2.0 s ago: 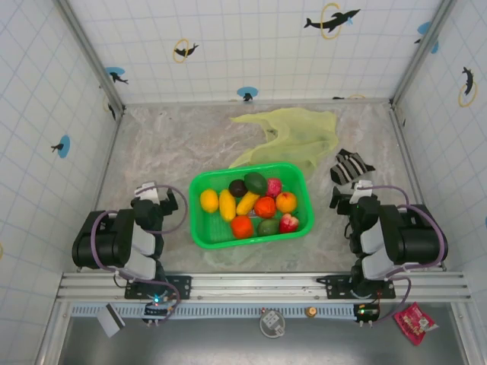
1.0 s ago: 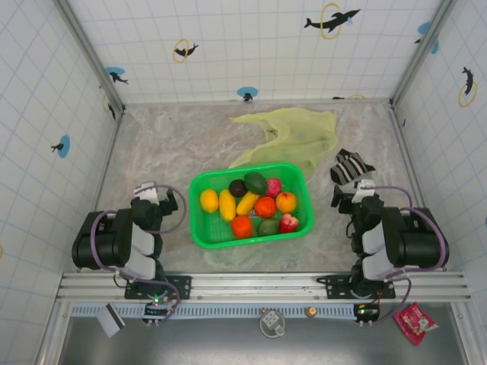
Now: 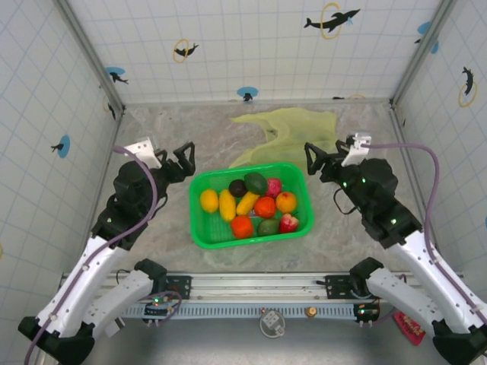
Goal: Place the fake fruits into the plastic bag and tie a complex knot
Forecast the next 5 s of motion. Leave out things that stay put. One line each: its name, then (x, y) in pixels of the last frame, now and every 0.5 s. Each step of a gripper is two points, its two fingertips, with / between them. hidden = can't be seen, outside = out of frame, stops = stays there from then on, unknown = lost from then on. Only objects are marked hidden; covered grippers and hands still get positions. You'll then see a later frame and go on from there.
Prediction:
yellow-green plastic bag: (295, 139) (295, 139) (295, 139) (295, 139) (275, 119) (240, 94) (241, 97) (237, 101) (239, 102) (248, 115) (253, 135)
robot's left gripper: (167, 151)/(192, 144) (171, 188)/(196, 181) (168, 193)/(194, 190) (167, 194)/(193, 190) (166, 195)/(192, 191) (172, 151)/(200, 152) (207, 146)/(227, 160) (226, 147)/(241, 164) (241, 151)/(242, 152) (234, 130)/(234, 130) (230, 133)/(230, 133)
robot's right gripper: (306, 145)/(334, 143) (291, 166)/(308, 169) (268, 127)/(284, 135) (277, 138)/(287, 143) (276, 120)/(276, 120) (249, 93)/(249, 93) (248, 96)/(248, 96) (245, 99)/(245, 99) (243, 99)/(243, 99) (252, 102)/(264, 91) (255, 121)/(268, 111)

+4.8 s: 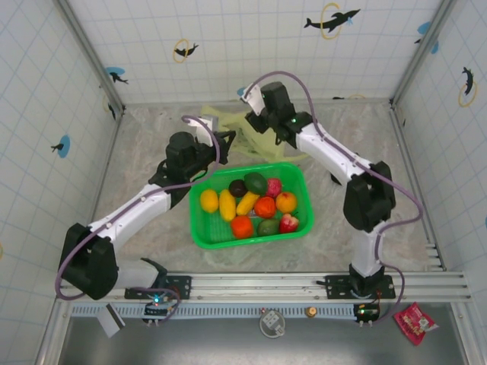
yellow-green plastic bag: (253, 134) (253, 136) (244, 128) (247, 124) (256, 129) (258, 134) (259, 136) stops
large dark green avocado: (256, 183) (256, 183) (256, 183) (256, 183) (256, 183) (256, 183) (258, 183) (259, 183) (257, 164) (253, 144) (249, 142)
robot's left gripper: (234, 133)/(234, 133) (229, 135)/(229, 135) (232, 140)/(232, 140) (235, 149)/(235, 149) (233, 141)/(233, 141) (234, 140)/(234, 140) (234, 142)/(234, 142) (234, 141)/(234, 141) (232, 141)/(232, 141) (233, 138)/(233, 138) (235, 131)/(235, 131)
robot's right gripper: (249, 115)/(262, 102) (267, 118)/(268, 117) (239, 129)/(239, 129) (260, 95)/(263, 95) (251, 130)/(265, 128) (251, 157)/(268, 151) (249, 189)/(269, 178) (252, 188)/(264, 180) (253, 171)/(267, 164) (241, 133)/(255, 130) (239, 137)/(255, 133)

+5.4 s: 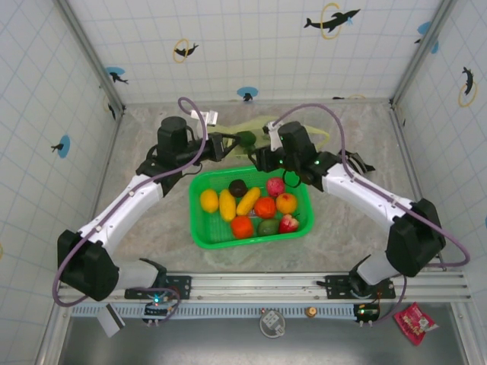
red-orange tangerine: (265, 207) (265, 207) (266, 208) (268, 205) (271, 191) (263, 172) (248, 156) (236, 144) (229, 140) stops
robot's right gripper: (249, 155)/(265, 150) (256, 201)/(276, 197) (256, 207)/(277, 205) (257, 205)/(275, 202) (261, 201)/(278, 197) (255, 159)/(270, 158) (237, 138)/(254, 139) (237, 140)/(253, 140) (248, 171)/(265, 165) (272, 198)/(294, 192) (274, 206)/(296, 201)

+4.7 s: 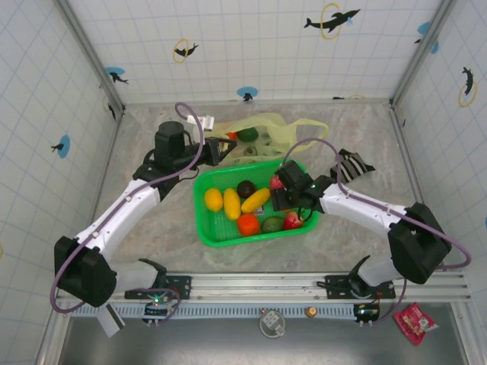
yellow-orange peach: (284, 202) (285, 202) (285, 202) (282, 190) (271, 168) (253, 143) (247, 141) (245, 146) stops
robot's left gripper: (236, 144)/(236, 144) (235, 144)/(235, 144) (235, 144)/(235, 144) (235, 144)/(235, 144) (234, 150)/(234, 150) (234, 150)/(234, 150) (235, 144)/(235, 144) (234, 147)/(234, 147) (229, 166)/(229, 166) stops
robot's right gripper: (274, 200)/(296, 195) (273, 204)/(294, 199) (275, 203)/(292, 199) (274, 195)/(290, 191) (264, 174)/(280, 170) (246, 142)/(263, 140) (230, 133)/(252, 134) (238, 143)/(253, 142) (252, 164)/(268, 160) (272, 183)/(290, 180) (275, 192)/(296, 190)

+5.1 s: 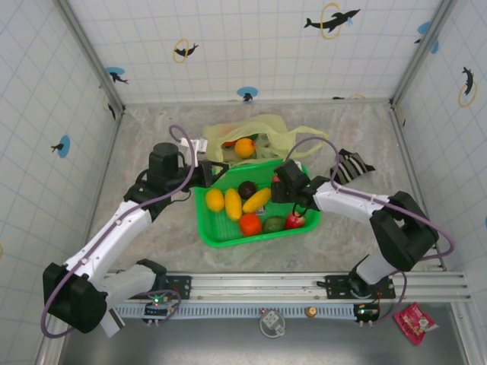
pink-red round fruit: (281, 183) (281, 183) (281, 183) (281, 182) (271, 170) (253, 151) (234, 142) (229, 150) stops
robot's right gripper: (274, 191)/(296, 189) (269, 184)/(288, 184) (272, 182)/(287, 182) (276, 186)/(290, 185) (266, 176)/(279, 174) (245, 151)/(258, 149) (225, 136)/(238, 136) (229, 145)/(244, 145) (239, 140)/(253, 138) (251, 170)/(264, 165) (250, 192)/(265, 195)

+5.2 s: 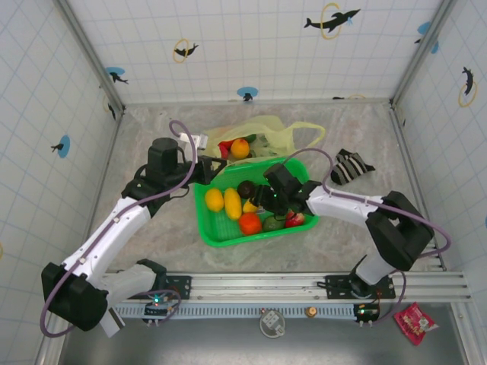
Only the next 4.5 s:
long yellow mango: (256, 199) (257, 200) (258, 198) (265, 189) (265, 172) (252, 150) (242, 135) (241, 145) (241, 154) (240, 159)
robot's right gripper: (251, 199)/(266, 205) (252, 196)/(267, 205) (256, 192)/(265, 200) (265, 183)/(273, 189) (265, 163)/(272, 169) (249, 141)/(256, 148) (241, 120)/(249, 130) (241, 126)/(255, 138) (238, 135)/(251, 139) (235, 174)/(247, 169)

